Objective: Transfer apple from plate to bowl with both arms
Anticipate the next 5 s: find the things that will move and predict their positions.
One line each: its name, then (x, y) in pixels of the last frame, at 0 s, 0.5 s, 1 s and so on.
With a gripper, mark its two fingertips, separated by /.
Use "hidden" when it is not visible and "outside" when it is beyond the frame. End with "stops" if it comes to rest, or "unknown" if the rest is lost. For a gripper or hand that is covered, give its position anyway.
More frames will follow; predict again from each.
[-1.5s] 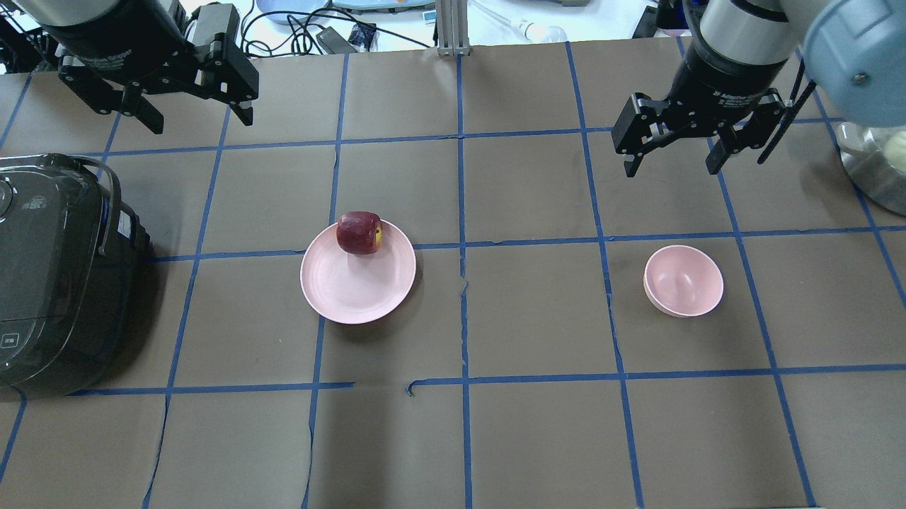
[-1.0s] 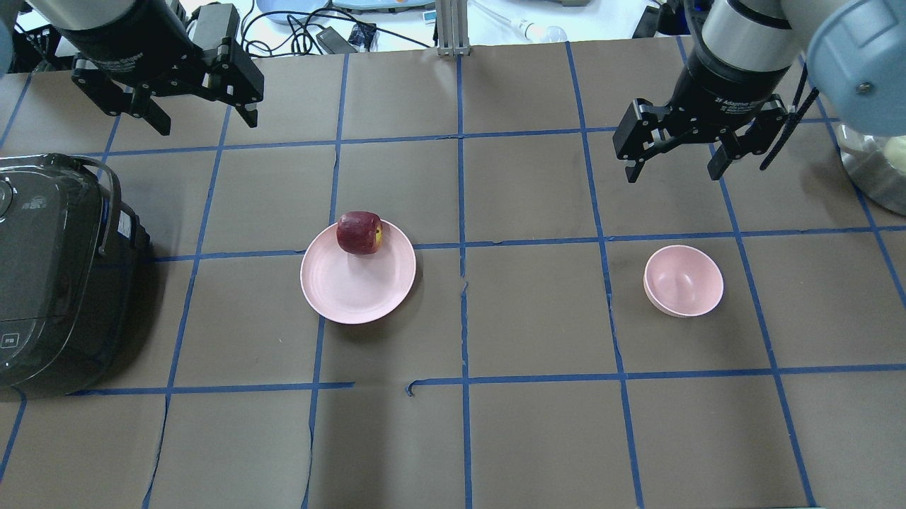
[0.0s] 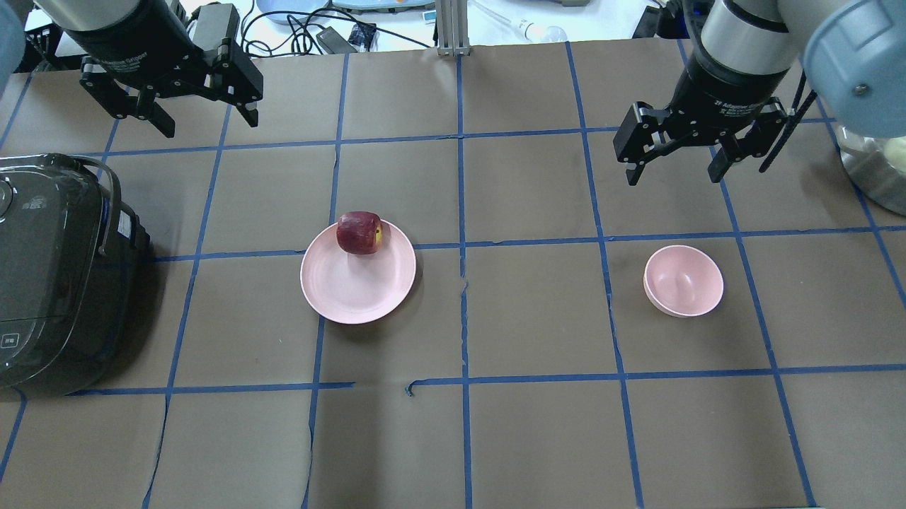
small pink bowl: (684, 280) (684, 280) (684, 280) (684, 280) (684, 280) (684, 280) (684, 280) (675, 278) (629, 274) (571, 281) (555, 294)
robot's left gripper: (177, 130)/(253, 119) (189, 114)/(263, 104) (201, 112)/(275, 104) (203, 115)/(276, 108) (202, 118)/(275, 110) (207, 120)/(279, 113) (251, 147)/(313, 140) (303, 195)/(356, 192) (326, 216)/(376, 214) (331, 229)/(379, 229) (337, 230)/(377, 229)
robot's right gripper: (633, 191)/(707, 189) (635, 191)/(710, 189) (647, 186)/(719, 180) (720, 190)/(783, 182) (697, 245)/(750, 238) (682, 276)/(731, 270) (682, 294)/(722, 290) (699, 294)/(703, 294) (661, 286)/(665, 286) (591, 298)/(594, 298) (581, 312)/(584, 312)

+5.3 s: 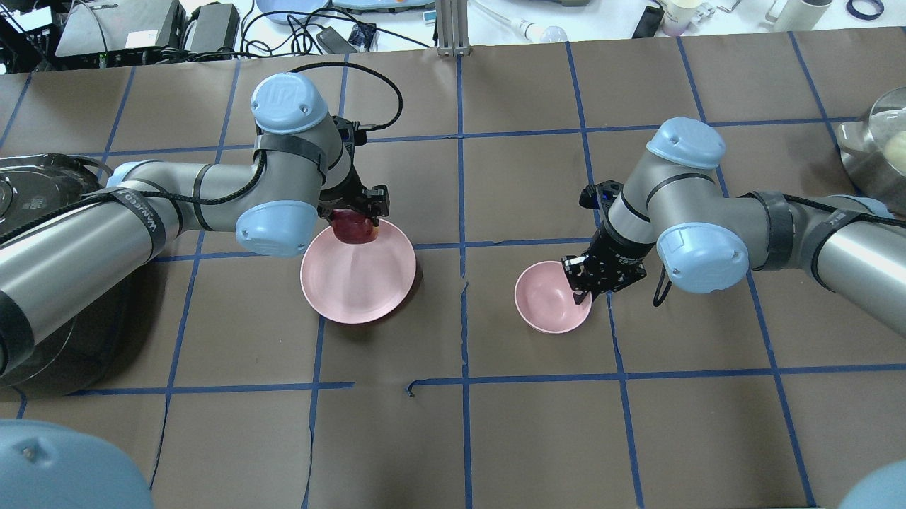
red apple: (354, 222) (391, 207) (449, 229) (506, 252) (532, 257) hidden hidden hidden hidden hidden (558, 298)
robot's left gripper: (337, 222)/(375, 221) (368, 204)/(408, 200) (435, 226)/(478, 219) (478, 251)/(523, 245) (507, 260)/(549, 254) (516, 274)/(557, 268) (520, 279)/(561, 273) (530, 290)/(571, 285) (528, 297)/(570, 291) (527, 288)/(581, 281) (476, 255)/(537, 250)
robot's right gripper: (579, 308)/(585, 308) (572, 259)/(613, 264) (623, 192)/(683, 196) (690, 175)/(753, 184) (706, 175)/(769, 186) (709, 176)/(772, 187) (710, 176)/(773, 186) (710, 175)/(773, 186) (715, 170)/(780, 178) (719, 160)/(785, 168) (717, 159)/(785, 167)

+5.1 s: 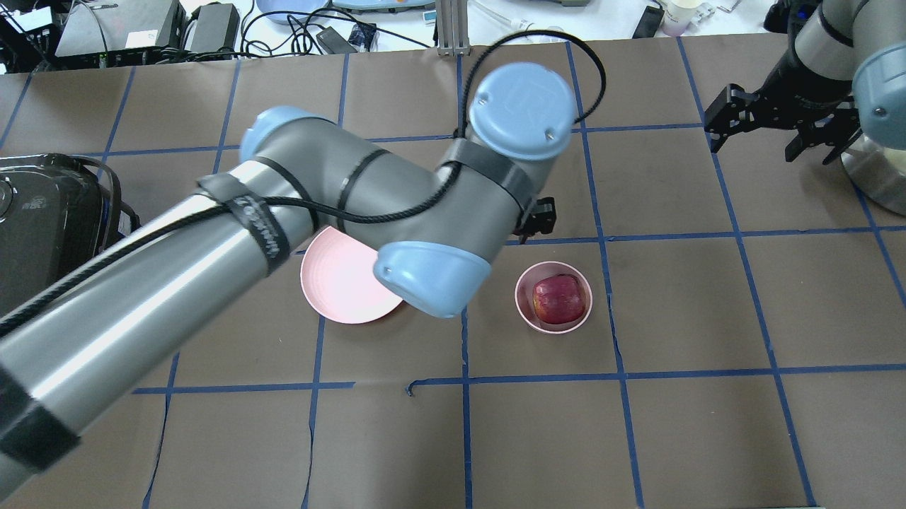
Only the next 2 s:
robot's left gripper: (453, 240)/(516, 236) (315, 184)/(385, 175) (187, 147)/(259, 131) (159, 147)/(233, 135) (164, 149)/(238, 141)
robot's right gripper: (713, 158)/(781, 166) (682, 164)/(756, 172) (637, 185)/(714, 190) (634, 193)/(711, 198) (637, 185)/(715, 190)

